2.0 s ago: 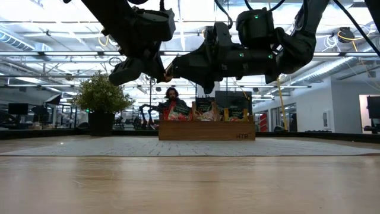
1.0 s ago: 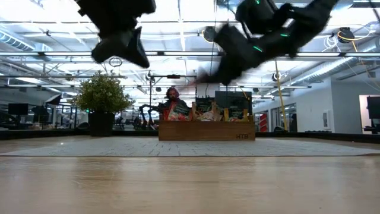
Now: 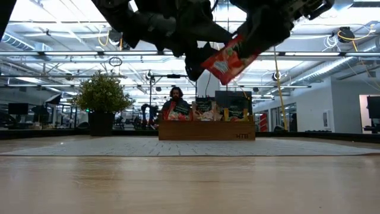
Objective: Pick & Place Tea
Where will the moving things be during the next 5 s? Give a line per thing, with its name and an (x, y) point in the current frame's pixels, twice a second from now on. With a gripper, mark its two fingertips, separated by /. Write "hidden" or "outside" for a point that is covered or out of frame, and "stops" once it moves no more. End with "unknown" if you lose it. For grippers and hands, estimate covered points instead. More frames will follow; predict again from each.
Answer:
red tea packet: (229, 59) (229, 55) (206, 61) (183, 67) (179, 79) (186, 100) (181, 111) (179, 117) stops
robot's left gripper: (232, 59)/(229, 38) (236, 44)/(233, 28) (235, 32)/(235, 32) (190, 46)/(190, 46) (182, 74)/(182, 74) (184, 88)/(184, 88) (182, 98)/(182, 98) (181, 107)/(181, 107) (179, 116)/(179, 116) (179, 112)/(179, 113) (179, 102)/(183, 105)
robot's right gripper: (236, 56)/(236, 56) (234, 56)/(234, 56) (229, 56)/(229, 56) (246, 78)/(245, 79) (222, 62)/(222, 63) (226, 67)/(225, 67) (226, 67)/(225, 67) (226, 67)/(225, 67) (226, 68)/(226, 69) stops

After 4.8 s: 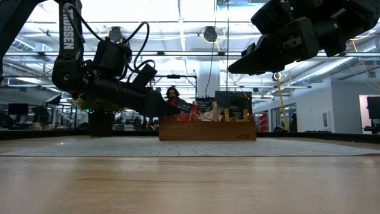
red tea packet: hidden hidden hidden hidden hidden hidden hidden (125, 61) (147, 82) (175, 108) (180, 115)
robot's left gripper: (179, 109)/(182, 110) (174, 82)/(180, 86) (67, 70)/(37, 51) outside outside outside outside (111, 64)/(111, 65) (150, 69)/(150, 69) (164, 104)/(164, 104) (173, 111)/(172, 112)
robot's right gripper: (227, 70)/(226, 70) (227, 71)/(227, 71) (229, 74)/(228, 74) (227, 71)/(227, 71) (226, 67)/(225, 67) (226, 67)/(225, 67) (226, 68)/(225, 68) (216, 44)/(215, 45) (192, 76)/(190, 83) (234, 53)/(231, 59) (249, 53)/(247, 58)

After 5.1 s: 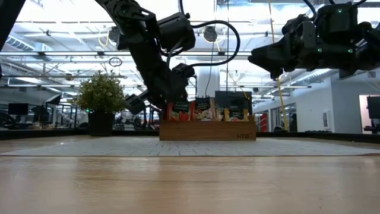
robot's left gripper: (174, 110)/(171, 113) (178, 101)/(175, 104) (182, 76)/(180, 80) (145, 38)/(143, 36) (105, 61)/(103, 58) (101, 45)/(99, 43) stops
robot's right gripper: (249, 53)/(247, 58) (249, 53)/(247, 59) (249, 54)/(246, 59) (269, 51)/(264, 57) (285, 46)/(281, 52) (292, 57)/(288, 61) (291, 53)/(287, 57) stops

